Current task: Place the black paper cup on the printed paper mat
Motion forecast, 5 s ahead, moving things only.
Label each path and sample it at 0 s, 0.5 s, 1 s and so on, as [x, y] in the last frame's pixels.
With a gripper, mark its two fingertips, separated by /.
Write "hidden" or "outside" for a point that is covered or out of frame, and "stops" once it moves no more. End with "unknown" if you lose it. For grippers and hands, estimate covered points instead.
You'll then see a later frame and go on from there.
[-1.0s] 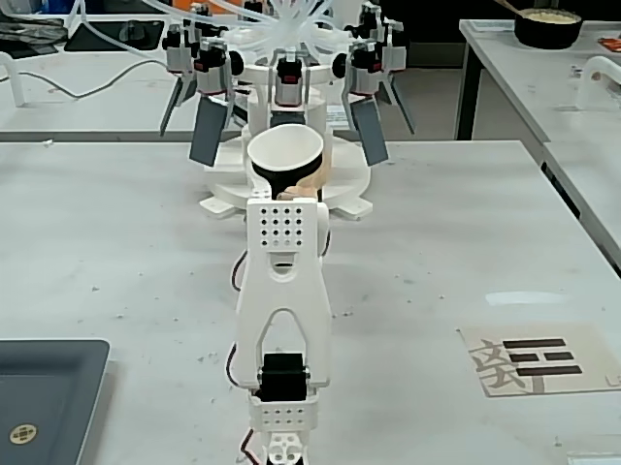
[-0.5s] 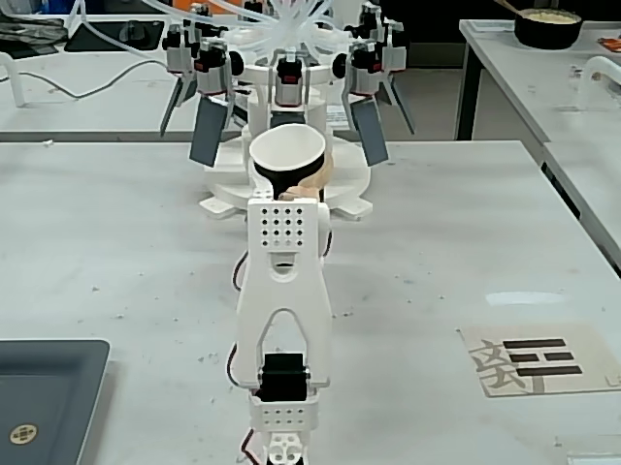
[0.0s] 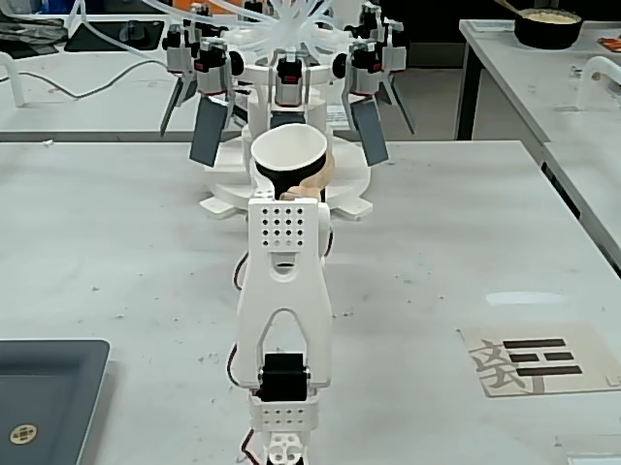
black paper cup: [289, 171] [289, 174] [291, 196] [299, 210] [316, 221] [384, 227] [456, 252] [499, 274] [524, 290] [550, 306] [547, 308]
gripper: [299, 168]/[296, 168] [299, 171]/[296, 171] [299, 190]/[295, 190] [304, 204]/[301, 204] [317, 218]/[313, 218] [388, 214]/[385, 213] [461, 238]/[457, 237] [527, 267]/[524, 265] [556, 277]/[552, 275] [557, 292]/[554, 290] [560, 297]/[546, 289]

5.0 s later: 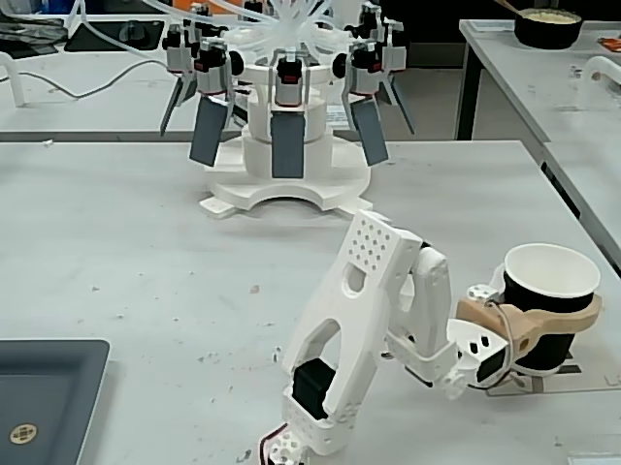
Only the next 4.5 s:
gripper: [560, 297]/[546, 289] [575, 319]/[519, 279] [553, 306]/[496, 267] [519, 261]/[481, 240] [415, 197]/[398, 193] [313, 197]/[297, 196] [298, 178]/[286, 179] [298, 173]/[290, 173] stops

